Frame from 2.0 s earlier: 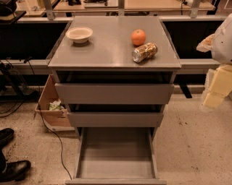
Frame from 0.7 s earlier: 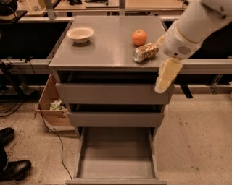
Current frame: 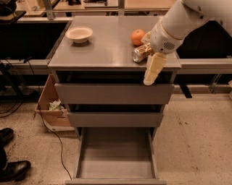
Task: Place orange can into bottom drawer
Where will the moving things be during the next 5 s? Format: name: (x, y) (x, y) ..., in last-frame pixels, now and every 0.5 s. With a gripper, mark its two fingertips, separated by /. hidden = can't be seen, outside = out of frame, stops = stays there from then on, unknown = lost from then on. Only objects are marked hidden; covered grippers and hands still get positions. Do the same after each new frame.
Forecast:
orange can: (145, 52) (145, 52) (145, 52) (145, 52) (145, 52) (145, 53) (144, 55) (149, 54) (155, 55) (155, 68) (155, 76)
robot gripper: (147, 83)/(142, 40) (148, 77)/(142, 35) (150, 71)/(144, 31) (150, 65)/(145, 28) (149, 66)/(146, 31) (148, 66)/(146, 37) (146, 64)/(144, 46) (150, 61)/(148, 45) (156, 63)/(154, 45) (156, 77)/(154, 59) (155, 85)/(153, 66)

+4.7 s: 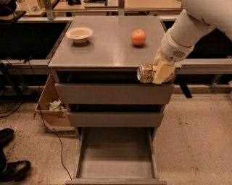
orange can: (156, 73) (154, 77) (150, 91) (145, 114) (137, 133) (134, 135) (125, 138) (115, 141) (105, 146) (98, 151) (98, 151)
robot gripper: (156, 82)/(154, 64) (155, 86)/(152, 67) (150, 100)/(148, 81) (146, 124)/(143, 105) (137, 143)/(135, 125) (134, 144)/(132, 127) (125, 147)/(124, 130) (113, 149)/(114, 134) (104, 154)/(105, 140) (98, 159)/(99, 145) (97, 158)/(99, 145)

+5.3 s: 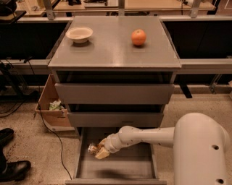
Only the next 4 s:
orange can: (98, 150) (101, 152) (106, 156) (109, 158) (110, 158) (109, 158) (106, 162) stops
robot gripper: (97, 158)/(99, 144) (101, 159)/(103, 146) (105, 162)/(108, 150) (109, 165)/(111, 152) (109, 165)/(112, 152) (109, 165)/(113, 149) (108, 169)/(115, 143) (111, 171)/(119, 142) (120, 171)/(128, 142)

